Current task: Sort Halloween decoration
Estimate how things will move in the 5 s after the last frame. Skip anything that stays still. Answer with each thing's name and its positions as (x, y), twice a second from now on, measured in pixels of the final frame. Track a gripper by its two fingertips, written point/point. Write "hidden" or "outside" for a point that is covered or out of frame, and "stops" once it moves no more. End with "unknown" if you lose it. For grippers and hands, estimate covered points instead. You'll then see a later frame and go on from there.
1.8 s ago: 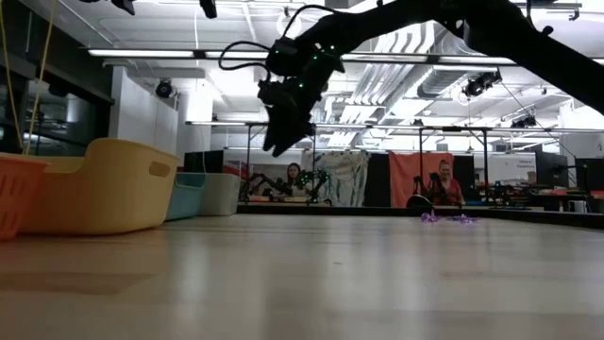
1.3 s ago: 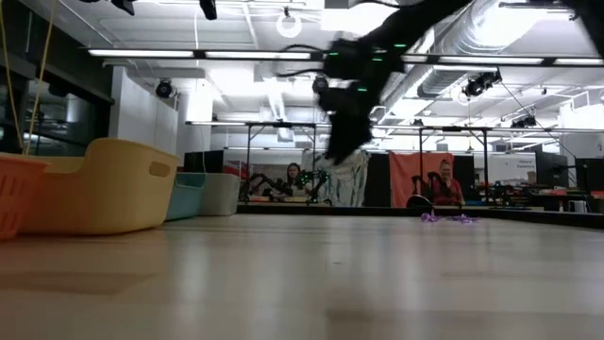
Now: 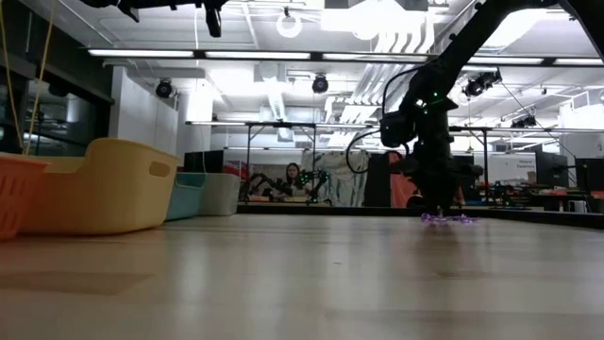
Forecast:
small purple spider decoration: (434, 218) (434, 218) (434, 218) (436, 219) (438, 219) (437, 219) (434, 218) (429, 198) (371, 114) (335, 57) (309, 37)
robot's left gripper: outside outside outside outside outside outside outside outside (257, 12)/(257, 12) (284, 46)/(284, 46) (270, 18)/(270, 18)
robot's right gripper: (435, 215)/(444, 215) (433, 214)/(443, 215) (440, 217)/(450, 217) (439, 221)/(449, 221) (441, 218)/(449, 218) (431, 217)/(437, 218) (431, 223)/(437, 223) (436, 218)/(436, 218) (376, 114)/(376, 114) (318, 26)/(318, 26) (318, 26)/(318, 26)

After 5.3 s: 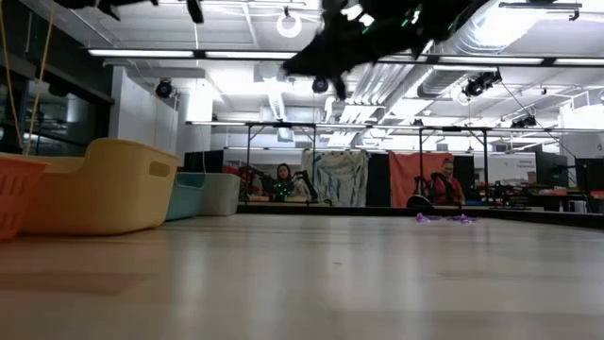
small purple spider decoration: (282, 71) (186, 80) hidden hidden hidden hidden hidden hidden hidden hidden hidden
robot's left gripper: outside outside outside outside outside (239, 19)/(239, 19) (261, 27)/(261, 27) stops
robot's right gripper: (283, 70)/(283, 70) (189, 86)/(189, 86) (144, 94)/(145, 97) (139, 94)/(154, 122) (281, 121)/(288, 134) (547, 101)/(538, 131) outside outside outside outside outside

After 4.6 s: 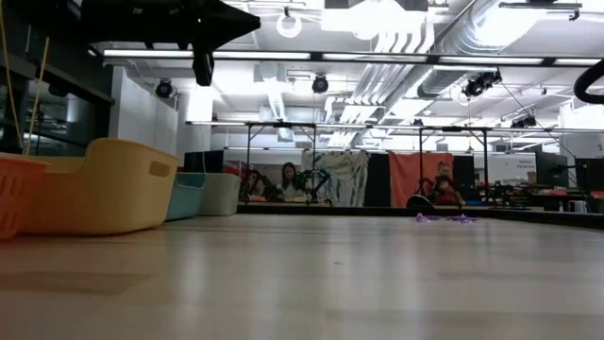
small purple spider decoration: hidden hidden hidden hidden hidden hidden hidden (308, 33) hidden (246, 8) (168, 62)
robot's left gripper: (261, 24)/(261, 24) (261, 24)/(261, 24) (261, 26)/(261, 26) (261, 27)/(261, 27) (261, 27)/(261, 27) outside (244, 12)/(244, 12) outside outside outside outside
robot's right gripper: outside outside outside outside outside outside (441, 104)/(441, 104) outside outside outside (169, 87)/(169, 88)

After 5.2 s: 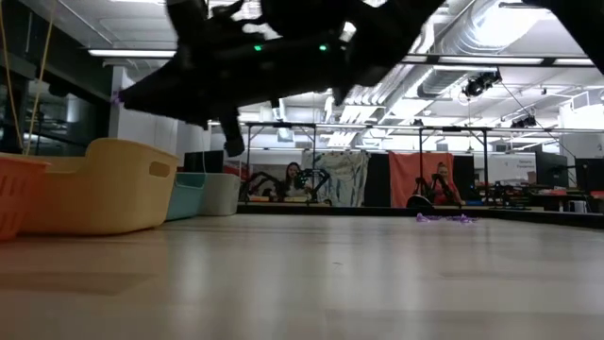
robot's left gripper: outside outside outside outside outside outside (275, 9)/(275, 9) (275, 10)/(275, 10) (275, 11)/(275, 11) (275, 12)/(275, 12) (274, 17)/(274, 17)
robot's right gripper: (126, 98)/(127, 99) (120, 114)/(141, 134) (304, 99)/(313, 119) outside/(353, 26) outside outside (473, 76)/(473, 81) outside outside outside outside

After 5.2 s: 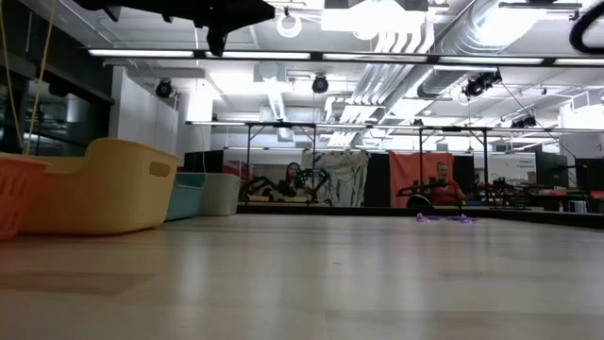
robot's left gripper: (274, 14)/(274, 14) outside outside outside outside outside outside outside outside outside (271, 8)/(271, 8)
robot's right gripper: outside (405, 93)/(405, 93) outside outside outside (268, 31)/(268, 31) (140, 105)/(140, 105) (116, 134)/(116, 134) (119, 111)/(136, 133) (312, 139)/(309, 149) (360, 83)/(361, 99)

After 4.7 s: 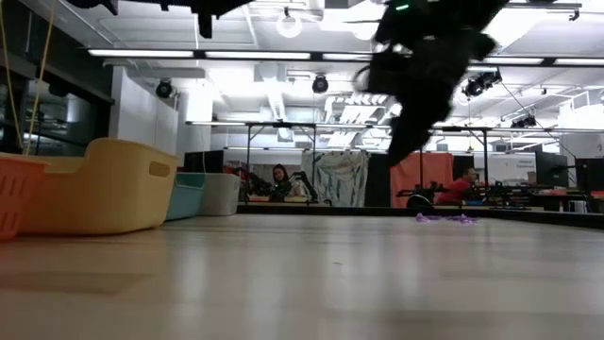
robot's left gripper: outside (282, 17)/(282, 17) outside outside outside outside outside (296, 3)/(296, 3) stops
robot's right gripper: (389, 154)/(386, 164) (345, 47)/(346, 62) (338, 23)/(338, 26) (338, 14)/(338, 14) (338, 16)/(338, 16) (347, 53)/(347, 53) (352, 43)/(352, 43) (415, 176)/(415, 176) (425, 204)/(425, 204) (423, 202)/(426, 202) (412, 200)/(429, 203)

